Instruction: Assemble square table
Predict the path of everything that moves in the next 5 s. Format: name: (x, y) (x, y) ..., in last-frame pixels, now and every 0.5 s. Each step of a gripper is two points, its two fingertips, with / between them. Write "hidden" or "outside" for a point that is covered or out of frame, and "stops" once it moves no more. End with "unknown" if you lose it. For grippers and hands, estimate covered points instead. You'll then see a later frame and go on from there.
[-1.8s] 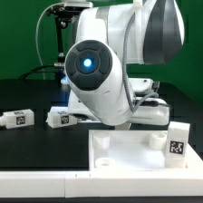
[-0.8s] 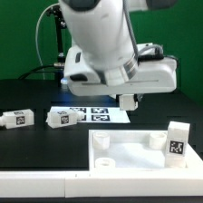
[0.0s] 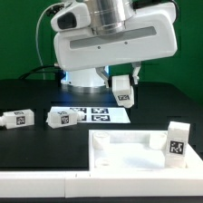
white table leg with tags: (123, 91) (123, 95) (115, 103) (108, 111) (110, 125) (109, 133) (106, 135) (106, 138) (107, 141) stops
gripper: (114, 85)/(129, 83) (115, 84)/(132, 82) (106, 94)/(123, 93) (99, 97)/(117, 97) (100, 109)/(119, 109) (99, 120)/(118, 120) (101, 119)/(120, 119) (97, 121)/(115, 122) (99, 129)/(117, 129) (92, 127)/(132, 127) (84, 130)/(127, 128)

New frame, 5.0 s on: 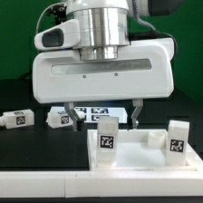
white table leg with tags: (107, 141) (107, 141) (108, 142) (107, 143) (107, 143) (107, 143) (106, 143) (103, 143) (107, 143) stops
gripper: (84, 130)/(127, 128) (92, 129)/(127, 128) (99, 129)/(115, 132) (114, 129)/(118, 134) (96, 128)/(122, 134) (84, 133)/(125, 133) (89, 134)/(116, 132) (95, 133)/(112, 134) (106, 132)/(112, 137) (104, 131)/(118, 139) (92, 132)/(127, 137)

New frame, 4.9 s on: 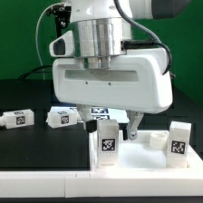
gripper: (94, 132)/(126, 137) (93, 133)/(127, 133) (98, 133)/(115, 135) (108, 132)/(112, 137) (108, 131)/(116, 138) (96, 133)/(131, 138) (91, 136)/(126, 136) (98, 135)/(114, 137) (108, 133)/(110, 138) (105, 132)/(118, 141) (102, 131)/(134, 138)

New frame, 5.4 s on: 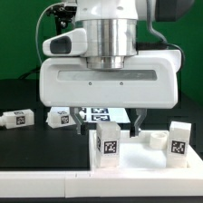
gripper: (87, 134)/(128, 134) (98, 135)/(116, 135) (102, 134)/(117, 137) (110, 134)/(116, 139) (116, 134)/(114, 140) (115, 134)/(111, 140) (121, 113)/(116, 123) (121, 115)/(116, 126) (128, 110)/(126, 120) (133, 103)/(134, 113) (128, 109)/(128, 121)

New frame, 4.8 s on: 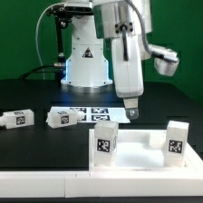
white table leg with tags: (106, 144) (106, 144) (106, 144) (106, 144) (100, 142) (92, 141) (110, 143) (132, 140) (146, 134) (149, 127) (148, 122)
white table leg with tags: (176, 144) (176, 144) (176, 144) (176, 144) (171, 145) (157, 135) (158, 129) (153, 120) (142, 112) (119, 107) (104, 107)
white square tabletop: (137, 153) (137, 153) (137, 153) (137, 153) (134, 152) (116, 149) (114, 148) (112, 145) (110, 143) (109, 141) (105, 139)
gripper: (130, 105)/(131, 116) (130, 111)/(132, 123) (129, 128)/(130, 141) (132, 134)/(134, 144) (133, 138)/(133, 140) (110, 132)/(111, 133) (99, 135)/(100, 135) (82, 137)/(85, 137) (69, 139)/(72, 139) (64, 142)/(67, 141) (65, 147)/(67, 146)

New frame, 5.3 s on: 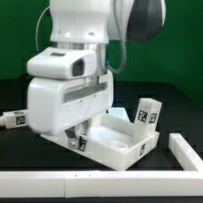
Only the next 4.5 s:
white table leg with tags: (147, 120) (140, 120) (143, 120) (143, 120) (148, 121) (157, 123) (159, 123) stops
white table leg with tags: (95, 107) hidden hidden (87, 114) (92, 117) (102, 121) stops
white square tabletop: (102, 139) (97, 139) (108, 142) (116, 145) (122, 148) (135, 152) (138, 153) stops
gripper: (76, 146)/(78, 145) (86, 145)/(87, 144) (95, 148)/(95, 147) (110, 160)/(110, 159) (129, 164)/(129, 163) (132, 166)/(131, 165) (141, 168)/(141, 167) (139, 169)/(138, 166) (146, 133)/(150, 127) (113, 124)/(127, 119)

